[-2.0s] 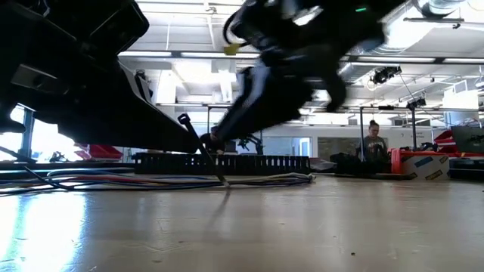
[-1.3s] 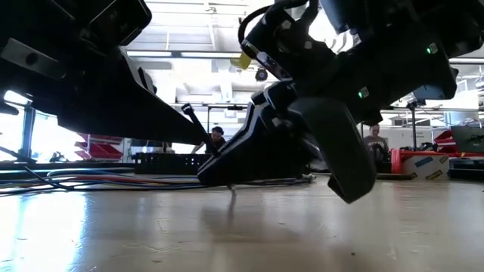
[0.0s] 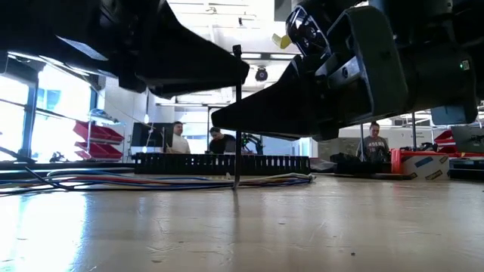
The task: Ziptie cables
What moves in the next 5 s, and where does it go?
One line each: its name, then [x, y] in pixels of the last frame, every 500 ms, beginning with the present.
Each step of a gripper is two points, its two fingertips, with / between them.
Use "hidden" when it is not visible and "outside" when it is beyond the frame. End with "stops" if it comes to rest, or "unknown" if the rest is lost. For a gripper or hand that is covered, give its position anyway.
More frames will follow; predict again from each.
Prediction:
black zip tie: [237, 125] [239, 124] [239, 123] [241, 130] [249, 134] [246, 142] [229, 153] [217, 168] [219, 181] [225, 185] hidden
robot's left gripper: [247, 77]/[249, 71] [251, 75]/[251, 74] [253, 67]/[254, 65] [243, 82]/[243, 82] [234, 96]/[234, 96] [245, 111]/[245, 111] [247, 129]/[247, 129] [174, 113]/[173, 113] [197, 189]/[181, 207] [222, 164]/[210, 186] [267, 187]/[256, 212]
robot's right gripper: [212, 123]/[212, 123] [213, 122]/[213, 122] [212, 122]/[212, 122] [224, 151]/[224, 151] [275, 79]/[259, 97] [258, 151]/[253, 153] [223, 193]/[224, 191] [222, 173]/[222, 171] [225, 180]/[225, 178] [236, 131]/[234, 131] [254, 91]/[249, 94]

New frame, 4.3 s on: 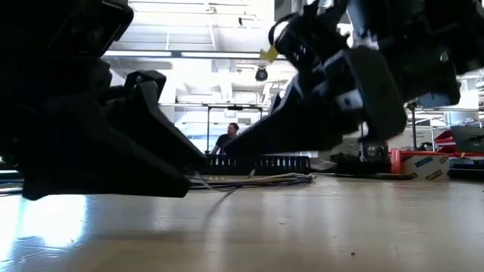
black zip tie: [219, 185] [231, 185] hidden [249, 184] [227, 173] [205, 162] [199, 152] [197, 142] [194, 133] [202, 127] [209, 126]
robot's left gripper: [207, 168]/[193, 189] [240, 175]/[227, 197] [272, 206]/[268, 219] [264, 189]/[264, 189] [215, 146]/[215, 146] [212, 149]/[212, 149] [212, 151]/[212, 151] [212, 139]/[212, 139] [192, 94]/[192, 94] [200, 82]/[200, 82] [214, 84]/[214, 84]
robot's right gripper: [225, 152]/[225, 151] [249, 94]/[245, 97] [263, 87]/[257, 91] [263, 75]/[260, 80] [228, 73]/[231, 83] [219, 169]/[232, 178] [202, 175]/[210, 183] [204, 182]/[204, 182] [198, 132]/[198, 132] [210, 111]/[210, 111] [209, 95]/[209, 95]

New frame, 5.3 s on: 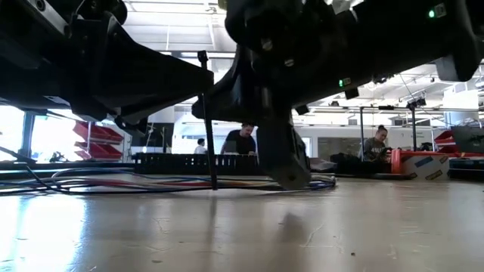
robot's left gripper: [214, 83]/[214, 83] [208, 92]/[208, 92] [209, 89]/[209, 89] [213, 91]/[213, 91] [216, 91]/[216, 91] [218, 107]/[218, 107] [212, 106]/[212, 106] [205, 103]/[205, 103] stops
robot's right gripper: [195, 112]/[195, 112] [205, 99]/[205, 99] [205, 100]/[205, 100] [204, 100]/[204, 100] [205, 96]/[205, 96] [206, 87]/[206, 87] [197, 98]/[197, 96] [207, 110]/[207, 92] [202, 127]/[202, 125] [193, 138]/[193, 122] [194, 122]/[194, 122]

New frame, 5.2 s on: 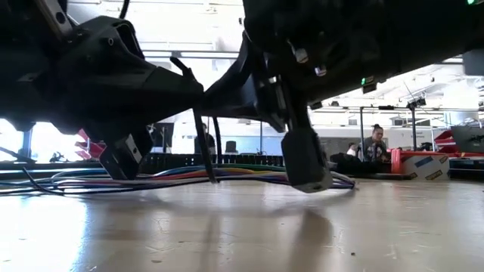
black zip tie: [203, 123] [206, 118] [207, 123] [226, 134] [245, 145] [254, 150] [245, 153] [239, 153] [241, 151] [240, 150] [235, 150]
bundle of multicolored cables: [175, 178] [182, 181] [186, 189] [184, 188] [182, 188] [181, 187] [177, 189] stops
robot's left gripper: [205, 100]/[205, 100] [216, 103]/[216, 103] [215, 115]/[215, 115] [260, 135]/[260, 135] [270, 134]/[270, 134] [268, 141]/[269, 141] [261, 169]/[262, 169] [254, 112]/[253, 110] [269, 104]/[266, 113] [269, 127]/[267, 132] [265, 120]/[265, 120]
robot's right gripper: [197, 108]/[197, 108] [191, 96]/[191, 96] [197, 105]/[196, 86] [282, 65]/[279, 34] [276, 78]/[291, 92] [268, 121]/[280, 125] [273, 123]/[273, 123] [273, 123]/[273, 123] [271, 127]/[271, 127] [274, 126]/[274, 126] [328, 154]/[328, 154]

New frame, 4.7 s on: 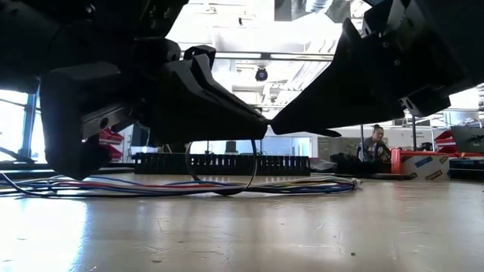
black zip tie: [239, 150] [233, 151] [229, 152] [228, 153] [241, 152] [285, 151] [336, 157] [348, 180] [352, 174] [358, 165] [365, 157]
bundle of multicolored cables: [176, 187] [172, 188] [170, 188] [170, 188] [168, 188] [154, 186] [137, 185] [134, 191] [136, 189] [138, 184] [141, 179]
robot's left gripper: [268, 129]/[267, 130] [260, 132]/[259, 133] [259, 135]/[259, 136] [259, 136]/[258, 137] [259, 135]/[258, 136] [254, 145]/[253, 146] [236, 177]/[235, 179] [239, 175]/[239, 177] [243, 170]/[243, 171] [248, 163]/[247, 164] [249, 162]/[248, 163]
robot's right gripper: [275, 126]/[275, 126] [428, 190]/[428, 190] [309, 90]/[305, 85] [261, 137]/[264, 126] [276, 131]/[276, 131] [446, 165]/[446, 165] outside outside [297, 147]/[294, 136] [262, 167]/[262, 162] [293, 170]/[293, 170]

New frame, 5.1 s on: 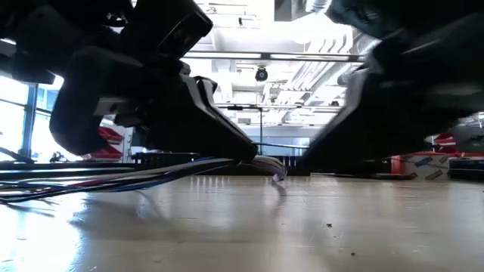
black zip tie: [367, 155] [360, 166] [357, 172] [359, 172] [362, 172] [358, 174] [352, 178] [352, 179] [352, 177] stops
bundle of multicolored cables: [141, 178] [135, 186] [131, 191] [131, 190] [131, 189] [129, 191] [127, 195] stops
robot's left gripper: [247, 165]/[247, 166] [237, 180]/[236, 181] [241, 174]/[240, 175] [242, 173]/[241, 174] [242, 172]/[242, 173] [233, 181]/[232, 182] [233, 181]/[232, 182] [233, 180]/[233, 181] [232, 181]/[232, 182] [232, 182]/[231, 183] [234, 181]/[227, 190]
robot's right gripper: [321, 174]/[321, 174] [348, 169]/[344, 163] [253, 166]/[259, 152] [246, 169]/[249, 163] [250, 170]/[250, 170] [360, 191]/[360, 191] [277, 158]/[278, 149] [231, 192]/[236, 184] [236, 183]/[238, 179] stops

